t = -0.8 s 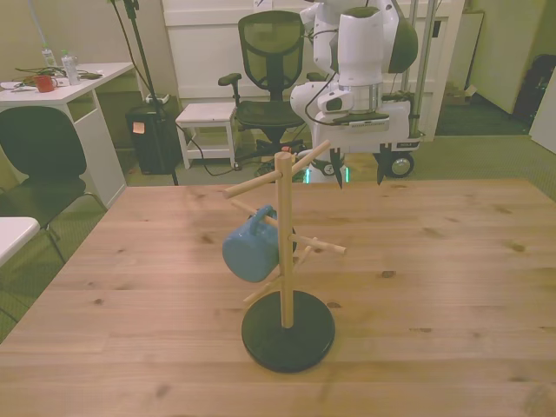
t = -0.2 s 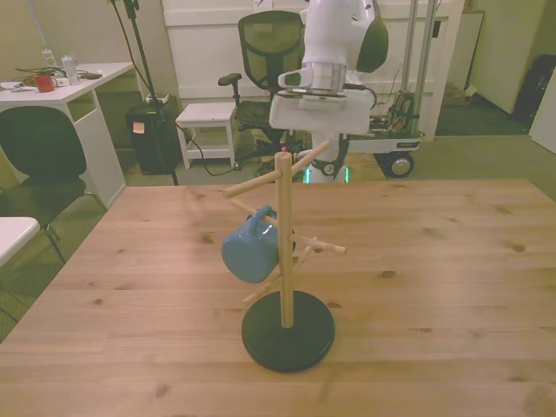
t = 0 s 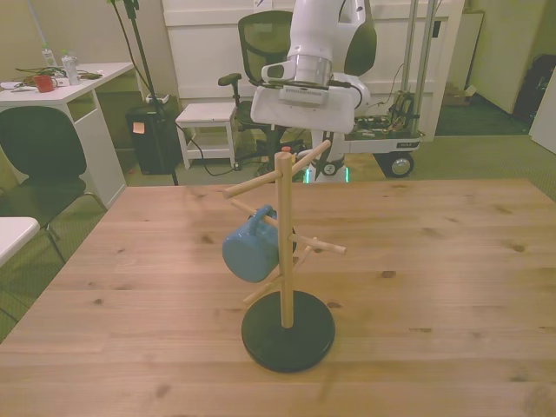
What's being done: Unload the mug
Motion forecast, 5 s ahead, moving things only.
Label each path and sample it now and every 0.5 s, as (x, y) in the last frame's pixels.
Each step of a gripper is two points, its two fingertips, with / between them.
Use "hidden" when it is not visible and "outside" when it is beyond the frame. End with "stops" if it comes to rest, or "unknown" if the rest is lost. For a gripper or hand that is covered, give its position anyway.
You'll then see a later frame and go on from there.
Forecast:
gripper: (275, 173)/(314, 178) (246, 177)/(287, 186) (216, 193)/(257, 207) (211, 216)/(255, 229) (206, 218)/(252, 234) (209, 229)/(256, 246) (217, 232)/(251, 244) (231, 237)/(242, 241) (242, 238)/(243, 238) (249, 233)/(250, 233) (256, 218)/(257, 218)

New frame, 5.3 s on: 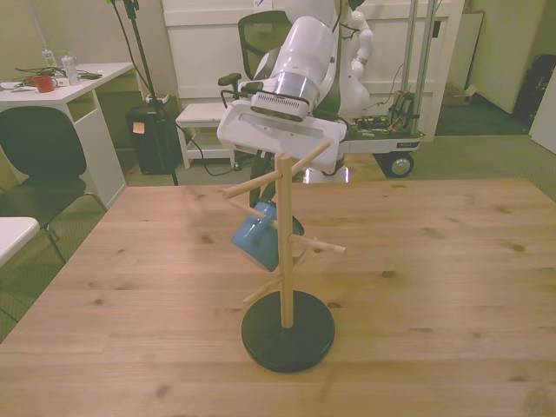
blue mug: (267, 235) (265, 223) (256, 207) (245, 190) (264, 178) (286, 182) (289, 205) (291, 227) (287, 234) (284, 235) (282, 235)
gripper: (259, 210)/(260, 210) (259, 195)/(260, 195) (251, 177)/(252, 177) (239, 163)/(240, 163) (252, 155)/(253, 155) (270, 166)/(270, 166) (277, 192)/(277, 192) (272, 217)/(273, 217) (270, 226)/(271, 225) (267, 226)/(267, 226) (246, 215)/(261, 212)

